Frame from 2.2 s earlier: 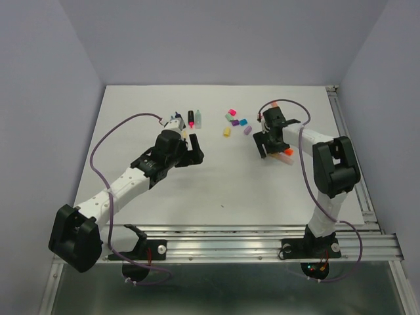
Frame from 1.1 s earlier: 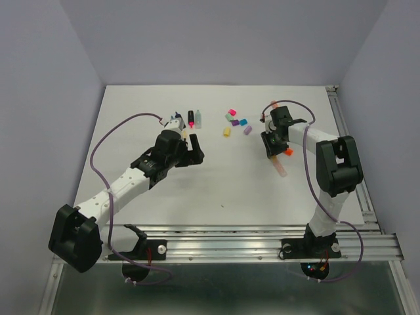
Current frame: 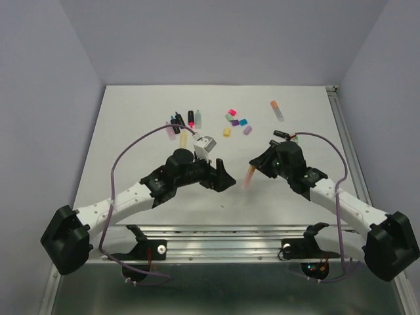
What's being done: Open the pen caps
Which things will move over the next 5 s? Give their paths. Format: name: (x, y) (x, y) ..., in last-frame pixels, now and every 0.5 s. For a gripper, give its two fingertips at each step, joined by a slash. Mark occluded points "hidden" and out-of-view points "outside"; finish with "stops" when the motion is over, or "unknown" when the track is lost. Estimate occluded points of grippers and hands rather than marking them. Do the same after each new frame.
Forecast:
pastel orange highlighter body: (249, 177) (247, 177) (246, 177) (241, 179) (231, 183) (202, 165) (193, 161) (193, 156) (195, 142) (194, 139) (196, 143)
pastel orange cap: (253, 167) (252, 167) (251, 167) (252, 164) (256, 154) (246, 148) (237, 139) (234, 133) stops
robot's left gripper: (221, 173)/(235, 181) (238, 179)/(251, 187) (248, 182)/(250, 183) (249, 207)/(251, 209) (239, 198)/(242, 199) (204, 171)/(207, 170) (194, 165)/(197, 164) (195, 158)/(198, 157) (196, 144)/(199, 144) (194, 145)/(197, 144) (189, 146)/(198, 145)
robot's right gripper: (250, 162)/(254, 165) (249, 160)/(252, 163) (250, 161)/(253, 165) (271, 150)/(275, 154) (263, 142)/(267, 144) (244, 142)/(248, 144) (235, 133)/(241, 135) (235, 125)/(254, 132) (251, 156)/(268, 163) stops

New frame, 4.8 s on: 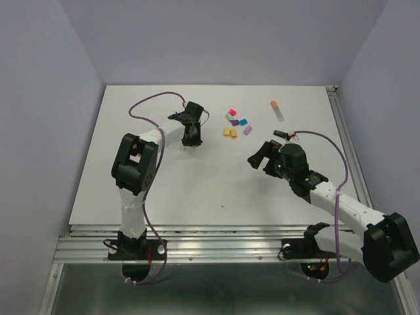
pastel orange highlighter body: (194, 138) (198, 148) stops
black highlighter with orange tip: (279, 146) (279, 146) (279, 146) (279, 146) (279, 146) (279, 146) (280, 147) (280, 146) (275, 146) (253, 162) (219, 174)
bright orange cap: hidden hidden (288, 152) (288, 152) (288, 152) (288, 152) (286, 154) (285, 154) (279, 155) (258, 172) (223, 184)
robot's left gripper: (193, 145)/(197, 145) (184, 146)/(202, 145) (184, 146)/(204, 144) (183, 160)/(201, 159) (180, 156)/(199, 155) (180, 156)/(199, 155) (181, 157)/(199, 156) (181, 157)/(200, 156) (181, 158)/(200, 156) (186, 159)/(204, 157) (211, 164)/(227, 163)
robot's right gripper: (249, 159)/(265, 165) (250, 158)/(267, 165) (262, 152)/(282, 158) (274, 142)/(295, 142) (271, 147)/(291, 145) (271, 150)/(290, 148) (272, 154)/(288, 154) (274, 154)/(286, 154) (274, 154)/(280, 153) (252, 171)/(256, 170) (219, 182)/(222, 180)

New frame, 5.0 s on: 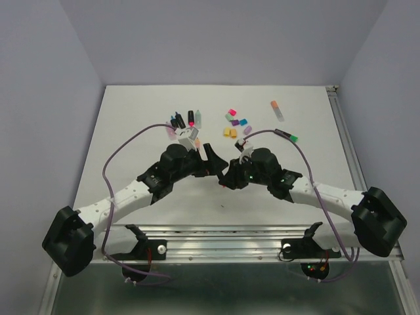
black highlighter with orange tip: (219, 174) (215, 169) (211, 169) (193, 142) (185, 138) (185, 145) stops
bright orange cap: (223, 184) (219, 179) (216, 179) (211, 214) hidden (228, 164) (233, 152) stops
robot's left gripper: (211, 164)/(227, 163) (212, 164)/(226, 161) (217, 165)/(219, 164) (192, 136)/(195, 135) (184, 132)/(187, 130) (184, 143)/(187, 143) (186, 145)/(189, 144) (184, 145)/(194, 144) (175, 128)/(195, 124) (165, 145)/(185, 140) (167, 145)/(186, 140)
robot's right gripper: (219, 182)/(222, 180) (213, 175)/(217, 174) (210, 178)/(214, 176) (199, 219)/(203, 216) (208, 205)/(212, 203) (226, 155)/(231, 155) (230, 149)/(235, 149) (229, 149)/(238, 149) (240, 129)/(260, 128) (279, 131)/(298, 129) (279, 131)/(297, 129)

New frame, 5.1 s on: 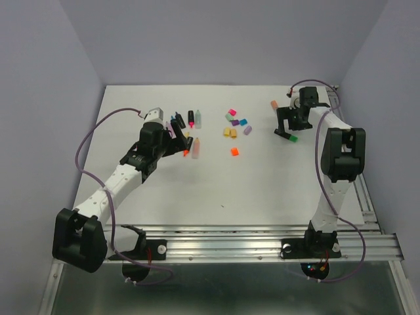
black highlighter with green cap: (285, 135) (285, 135) (285, 136) (285, 136) (285, 136) (283, 136) (260, 150) (232, 159) (224, 163) (218, 161) (199, 153)
robot's left gripper: (167, 145)/(186, 140) (167, 144)/(186, 139) (167, 143)/(186, 138) (167, 144)/(187, 139) (166, 142)/(185, 137) (164, 142)/(184, 136) (171, 145)/(190, 140) (206, 158)/(223, 155) (216, 161)/(229, 159) (224, 160)/(226, 159) (214, 164)/(216, 163)
robot's right gripper: (278, 132)/(296, 129) (275, 136)/(292, 135) (276, 142)/(293, 142) (278, 143)/(294, 143) (279, 144)/(294, 142) (282, 144)/(287, 144) (263, 158)/(268, 158) (232, 173)/(236, 172) (223, 178)/(227, 177) (220, 179)/(224, 177) (212, 188)/(216, 186)

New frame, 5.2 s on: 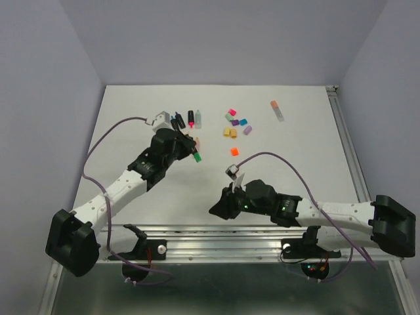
black highlighter with green cap: (193, 150) (185, 145) (196, 156) (197, 155) (198, 156) (200, 157) (195, 150) (185, 140) (194, 151) (204, 160) (203, 161)
robot's left gripper: (193, 144)/(195, 143) (182, 134)/(184, 133) (196, 148)/(198, 147) (197, 148)/(199, 147) (197, 148)/(199, 147) (198, 148)/(199, 147) (210, 158)/(213, 157) (182, 131)/(185, 130) (198, 152)/(200, 151) (206, 156)/(208, 156) (205, 157)/(207, 156)
robot's right gripper: (209, 209)/(211, 207) (201, 210)/(212, 201) (184, 185)/(202, 173) (184, 173)/(204, 163) (187, 170)/(201, 163) (193, 169)/(198, 166) (205, 184)/(210, 182) (215, 211)/(215, 211) (202, 197)/(220, 188) (193, 186)/(214, 178) (193, 175)/(211, 169)

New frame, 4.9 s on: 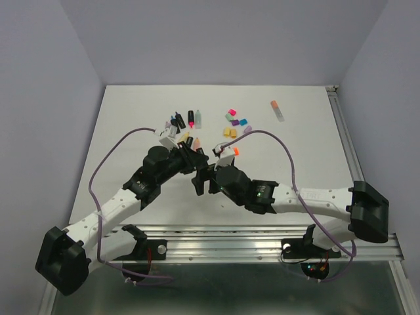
black highlighter with green cap: (203, 161) (204, 161) (208, 161) (191, 137) (188, 142) (207, 162) (206, 162) (206, 161) (205, 162) (202, 150) (196, 120)
robot's left gripper: (205, 157)/(207, 156) (205, 157)/(208, 156) (205, 156)/(207, 156) (179, 120)/(181, 118) (192, 136)/(194, 136) (212, 154)/(212, 156) (210, 154)/(211, 155) (210, 153)/(211, 155) (208, 156)/(209, 157) (216, 154)/(216, 155) (192, 107)/(194, 107)
robot's right gripper: (192, 178)/(212, 171) (195, 174)/(205, 171) (197, 177)/(203, 175) (205, 226)/(205, 226) (208, 211)/(219, 205) (200, 195)/(211, 183) (194, 186)/(204, 172) (192, 184)/(197, 175) (193, 180)/(194, 178) (200, 181)/(201, 179) (203, 227)/(203, 227)

